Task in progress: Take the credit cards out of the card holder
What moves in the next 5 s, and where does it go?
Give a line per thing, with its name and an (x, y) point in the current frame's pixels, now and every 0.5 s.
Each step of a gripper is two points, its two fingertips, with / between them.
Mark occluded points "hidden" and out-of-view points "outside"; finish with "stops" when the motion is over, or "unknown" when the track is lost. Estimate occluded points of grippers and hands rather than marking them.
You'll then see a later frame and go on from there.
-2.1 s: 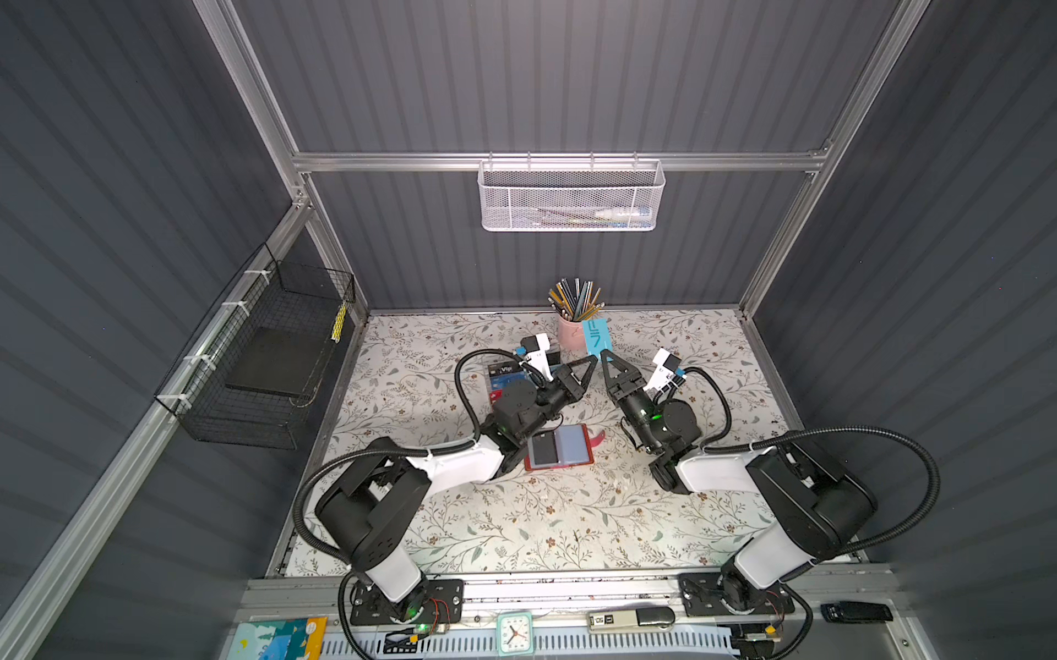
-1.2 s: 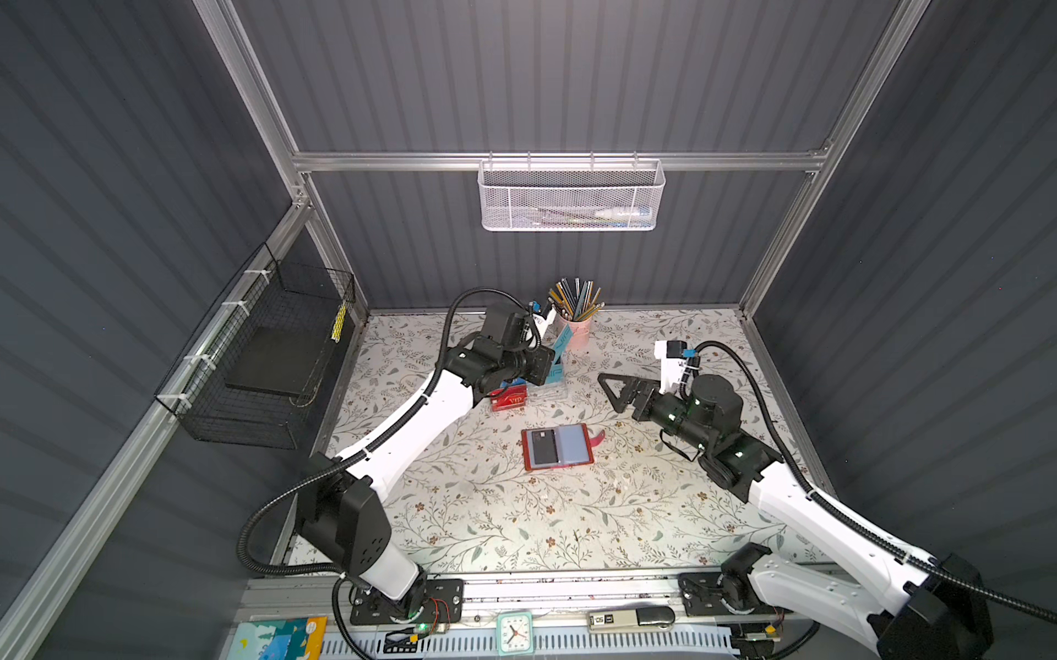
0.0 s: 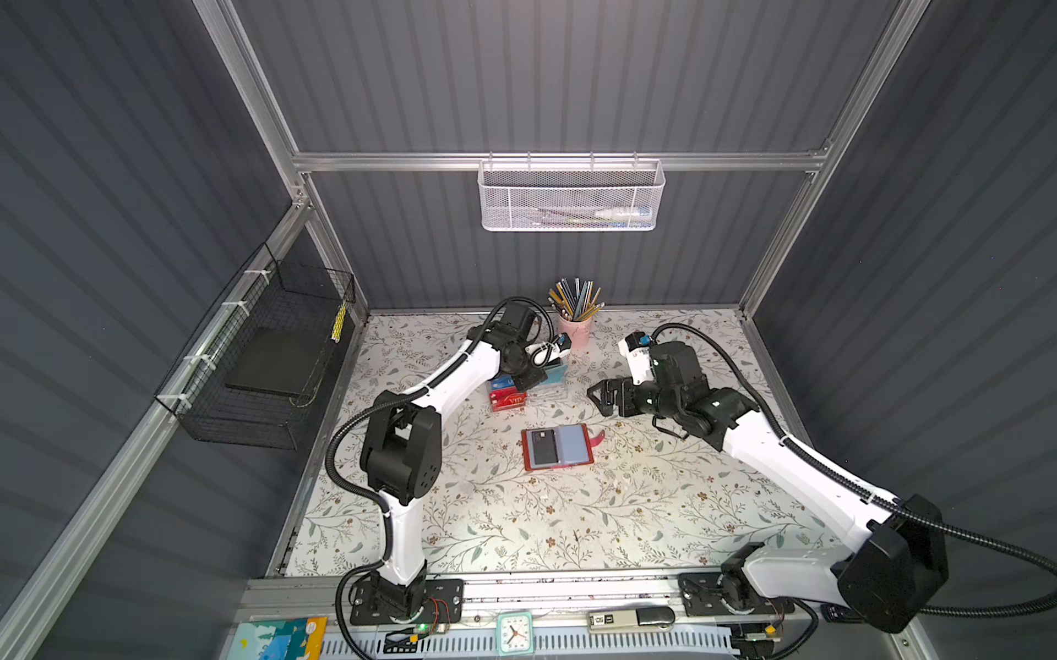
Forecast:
robot's left gripper: (538, 374)/(538, 375) (532, 371)/(532, 372) (536, 371)/(536, 372) (534, 369)/(534, 370) (530, 372)/(530, 373) (530, 373)/(531, 375) (530, 370)/(532, 374) (520, 344)/(535, 367) (507, 326)/(539, 353) (502, 388)/(537, 391) (506, 427)/(538, 419)
robot's right gripper: (589, 392)/(624, 387) (590, 394)/(624, 389) (590, 395)/(624, 390) (590, 394)/(624, 389) (590, 394)/(624, 389) (589, 395)/(623, 390) (589, 395)/(623, 391) (590, 397)/(623, 392) (588, 401)/(620, 396) (580, 409)/(608, 407) (560, 441)/(587, 438)

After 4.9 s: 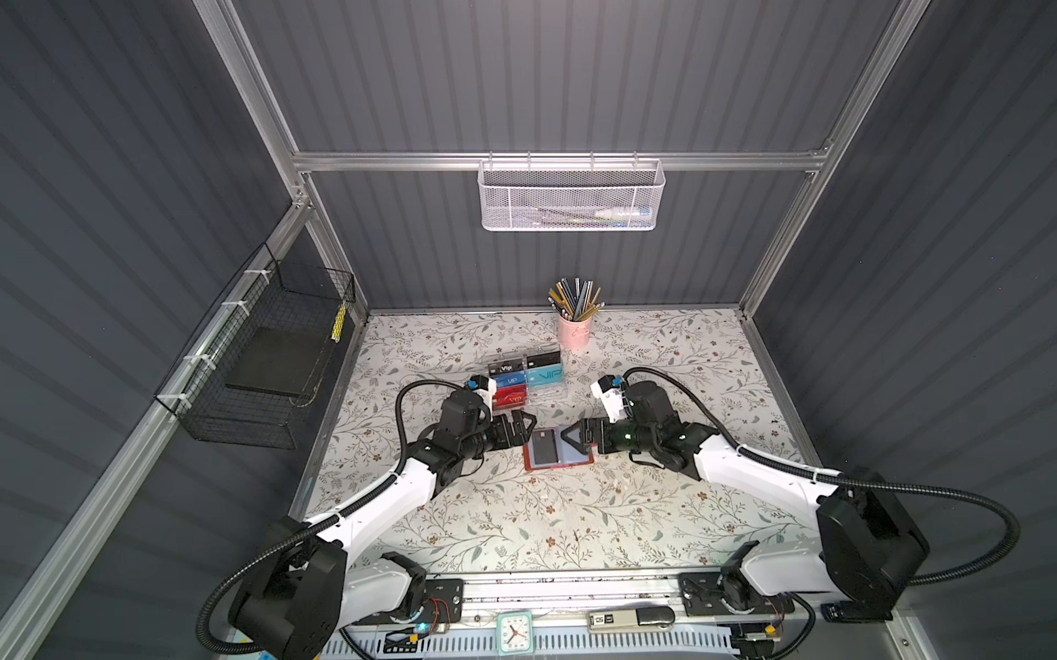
robot's left gripper: (503, 426)/(536, 420) (520, 440)/(548, 426) (527, 440)/(551, 421) (530, 437)/(553, 419) (535, 429)/(558, 411) (531, 429)/(557, 411) (535, 438)/(560, 420) (539, 435)/(562, 417) (544, 435)/(565, 417) stops
robot's right gripper: (563, 434)/(590, 432) (550, 456)/(577, 454) (545, 456)/(565, 455) (545, 458)/(562, 458) (544, 455)/(559, 456) (550, 453)/(563, 455) (551, 452)/(563, 454) (552, 449)/(562, 452) (556, 447)/(563, 450) stops

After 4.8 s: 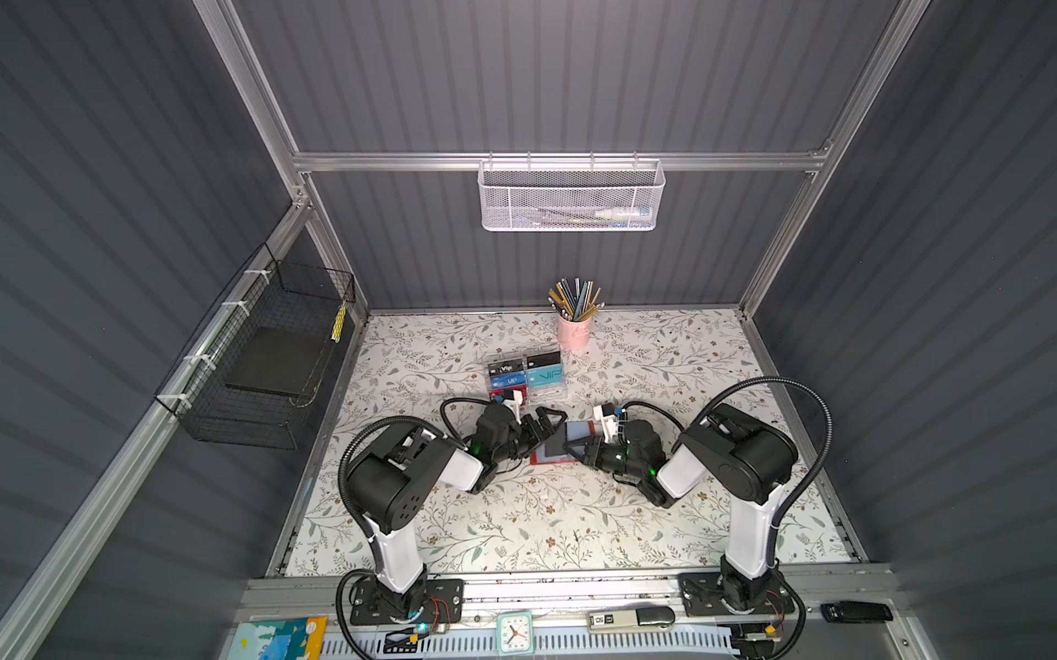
black credit card: (555, 441) (558, 441) (564, 441) (571, 438) (577, 432) (575, 415) (568, 381) (567, 372) (568, 362) (561, 355) (558, 355)
robot's left gripper: (547, 435)/(567, 417) (548, 436)/(567, 418) (548, 436)/(567, 419) (546, 437)/(566, 420) (531, 441)/(558, 427) (514, 424)/(549, 415) (480, 406)/(522, 400) (475, 424)/(516, 419) (484, 432)/(523, 428) (486, 429)/(520, 418) (500, 415)/(531, 403)
robot's right gripper: (563, 446)/(565, 448) (568, 446)/(569, 447) (575, 445)/(576, 446) (581, 444)/(582, 445) (588, 441)/(588, 442) (587, 430)/(588, 430) (577, 375)/(579, 375) (574, 373)/(576, 372) (555, 361)/(556, 359) stops

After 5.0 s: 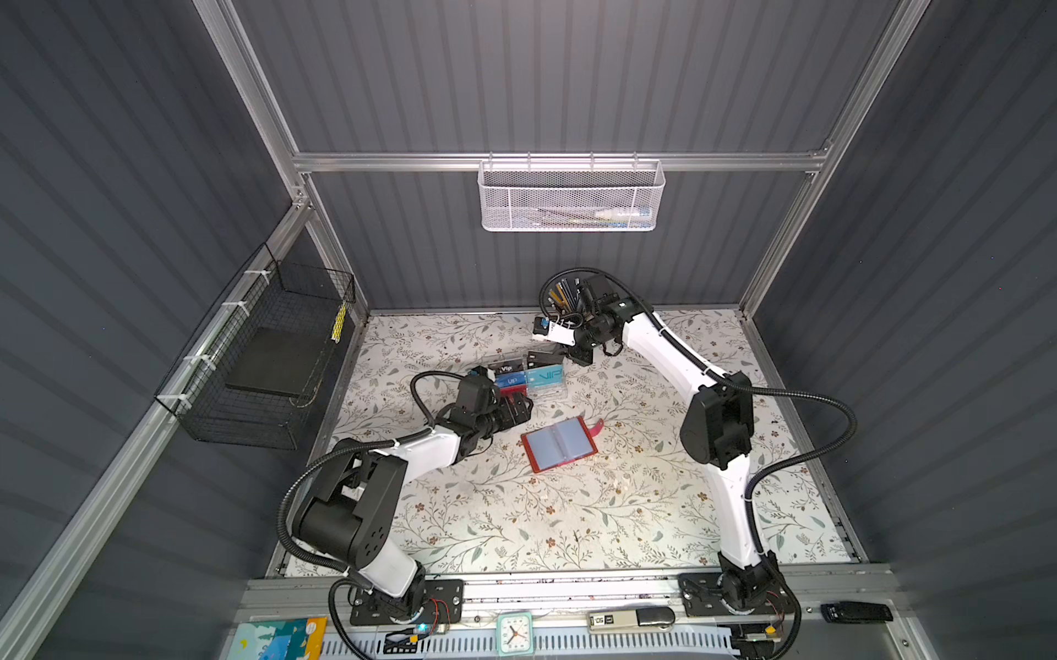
robot's left gripper: (500, 415)/(531, 403) (495, 415)/(525, 400) (492, 399)/(521, 384) (485, 396)/(514, 381) (486, 396)/(514, 380) (486, 396)/(514, 380) (487, 394)/(515, 379) (488, 396)/(516, 380) (488, 395)/(516, 380) (488, 396)/(516, 380) (467, 387)/(501, 374)
robot's right gripper: (554, 355)/(554, 353) (554, 354)/(554, 352) (552, 358)/(552, 356) (551, 347)/(551, 346) (554, 347)/(555, 346) (558, 348)/(558, 346) (559, 351)/(559, 349) (558, 351)/(558, 349) (557, 351)/(557, 346) (559, 359)/(560, 349) (569, 349)/(584, 309)

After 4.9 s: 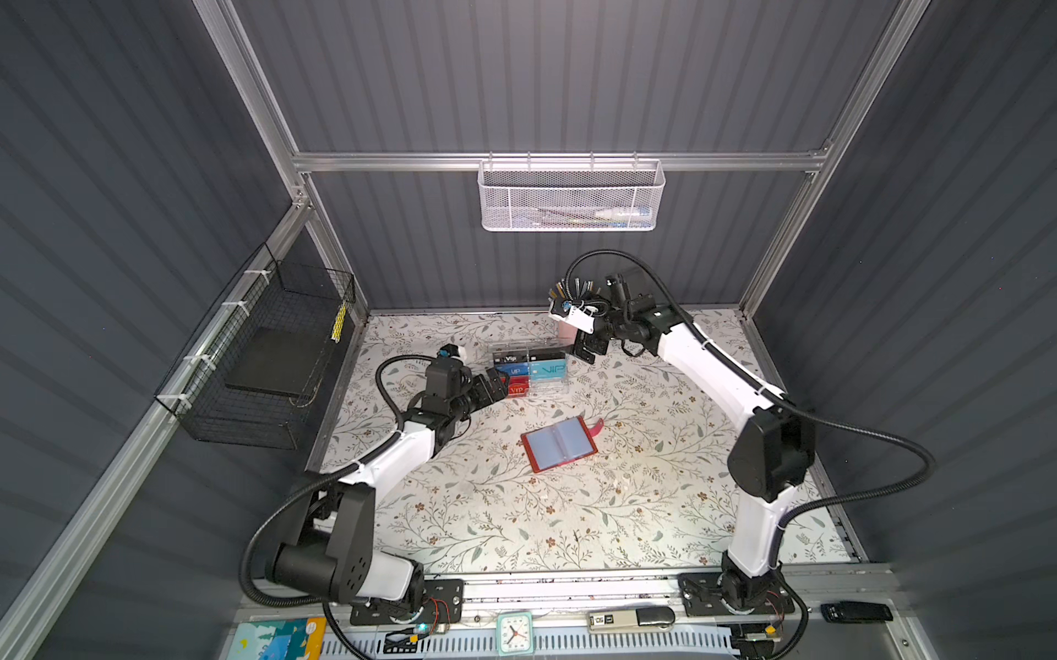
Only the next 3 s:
robot's left gripper: (477, 390)/(508, 376) (421, 384)/(464, 374) (401, 413)/(442, 407) stops
robot's right gripper: (561, 350)/(571, 310) (621, 362)/(657, 334) (680, 408)/(726, 406) (689, 393)/(733, 397) (701, 394)/(743, 403) stops

